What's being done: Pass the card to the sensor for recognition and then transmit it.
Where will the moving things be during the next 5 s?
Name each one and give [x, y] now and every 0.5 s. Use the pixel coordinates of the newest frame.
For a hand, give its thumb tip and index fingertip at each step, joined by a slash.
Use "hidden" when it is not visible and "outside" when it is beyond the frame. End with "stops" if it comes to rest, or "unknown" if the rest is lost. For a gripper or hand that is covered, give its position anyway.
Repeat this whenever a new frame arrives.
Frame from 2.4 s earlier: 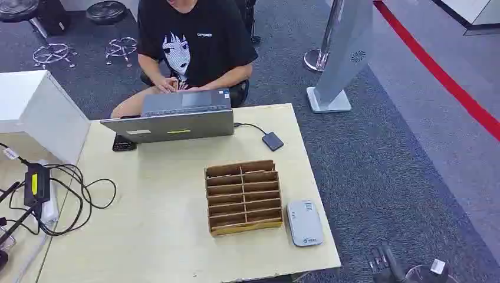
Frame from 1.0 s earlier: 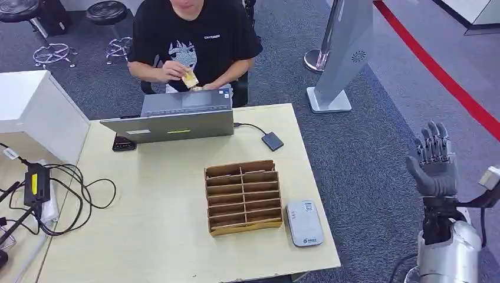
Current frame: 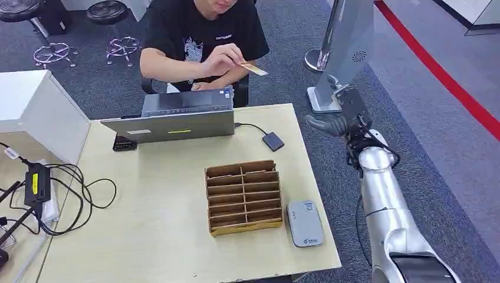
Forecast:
yellow card: [253, 69] [261, 65] [268, 60] [264, 38] [256, 40] [270, 48] [287, 57] [314, 102] [350, 185] [332, 205] [306, 209]
robot hand: [306, 118]/[329, 77] [291, 92]/[310, 51] [276, 65]/[291, 26] [271, 36]/[277, 19] [262, 38]/[263, 27] [281, 47]/[281, 36] [303, 56]/[301, 46] [329, 100]/[326, 90] [359, 179]/[355, 170] [337, 198]/[332, 191] [307, 201]/[301, 196]
human hand on the left: [237, 66]/[245, 63] [247, 62]/[255, 58] [257, 58]/[265, 54] [253, 40]/[262, 34] [243, 43]/[252, 36] [209, 50]/[219, 43] [179, 35]/[187, 29] [156, 7]/[163, 3] [128, 13]/[141, 12] [143, 37]/[156, 38] [152, 46]/[164, 46]

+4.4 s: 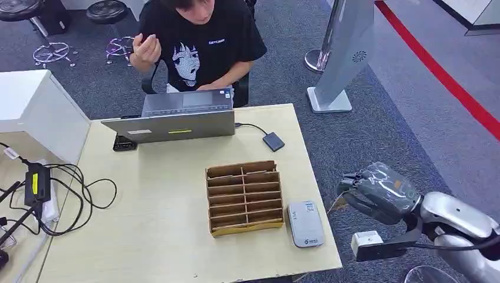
yellow card: [338, 203] [307, 210] [304, 209] [307, 207] [308, 206] [307, 170] [243, 71] [228, 71] [213, 71] [199, 78] hidden
robot hand: [345, 197]/[339, 190] [308, 202]/[302, 196] [303, 200]/[298, 195] [305, 198]/[300, 192] [305, 196]/[299, 191] [311, 163]/[305, 157] [249, 71]/[245, 61] [252, 87]/[250, 58] [255, 103]/[255, 55] [273, 128]/[278, 67] [298, 152]/[307, 95]
human hand on the left: [141, 34]/[154, 36] [152, 46]/[164, 46] [153, 47]/[165, 48] [154, 47]/[166, 48] [154, 48]/[166, 48] [160, 40]/[170, 43] [230, 75]/[241, 67] [219, 74]/[228, 67] [208, 72]/[214, 67] [197, 77]/[200, 77] [191, 86]/[187, 91]
human hand on the right: [197, 88]/[191, 92] [197, 88]/[191, 92] [197, 88]/[191, 92] [197, 88]/[191, 92] [197, 88]/[191, 92] [196, 88]/[191, 92] [197, 88]/[191, 92] [202, 88]/[196, 92] [207, 87]/[201, 92] [208, 86]/[203, 91] [197, 87]/[191, 91]

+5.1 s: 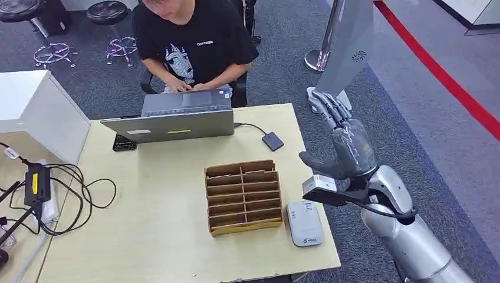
robot hand: [301, 155]/[309, 98] [282, 180]/[275, 131] [261, 191]/[250, 146] [256, 194]/[244, 151] [257, 188]/[248, 145] [260, 181]/[253, 137] [261, 177]/[256, 134] [261, 178]/[256, 135] [260, 181]/[256, 136] [264, 172]/[259, 156] [265, 170]/[259, 159]
human hand on the left: [190, 88]/[185, 91] [188, 84]/[182, 90] [181, 88]/[174, 92] [181, 90]/[173, 93] [180, 90]/[173, 93] [179, 90]/[172, 94] [178, 90]/[171, 94] [178, 82]/[174, 89] [177, 69]/[180, 82] [233, 153]/[227, 161] [246, 168]/[238, 175]
human hand on the right: [195, 87]/[189, 91] [191, 88]/[185, 93] [195, 90]/[189, 94] [197, 90]/[191, 94] [197, 90]/[191, 94] [198, 90]/[191, 94] [198, 90]/[191, 94] [191, 90]/[184, 94] [178, 90]/[172, 93] [191, 88]/[184, 92] [194, 88]/[186, 92]

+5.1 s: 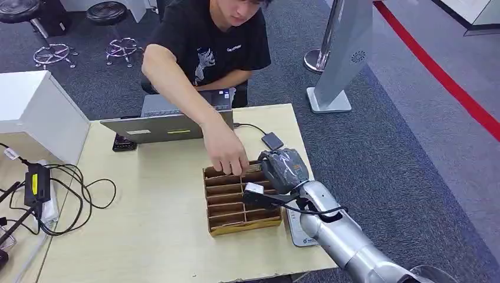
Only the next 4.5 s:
wooden slotted organizer: [242, 197] [243, 195] [243, 195] [244, 197] [245, 202] [248, 207] stops
tan printed card: [252, 169] [255, 167] [261, 167] [263, 168] [263, 170] [264, 173] [269, 165] [277, 125] [254, 69] [242, 63]
robot hand: [265, 170]/[259, 159] [259, 176]/[255, 140] [259, 179]/[257, 134] [260, 177]/[258, 142] [265, 173]/[260, 161] [266, 172]/[261, 164] [270, 162]/[265, 154] [280, 121]/[276, 110] [259, 65]/[254, 54] [247, 59]/[243, 49]
human hand on the left: [247, 167]/[238, 174] [249, 165]/[247, 174] [219, 125]/[220, 133] [175, 62]/[175, 69] [178, 64]/[181, 68] [181, 68]/[185, 72] [182, 70]/[187, 73] [183, 60]/[187, 65] [197, 64]/[199, 76] [228, 65]/[230, 73]
human hand on the right: [194, 88]/[186, 92] [193, 88]/[185, 92] [188, 88]/[181, 93] [183, 89]/[177, 93] stops

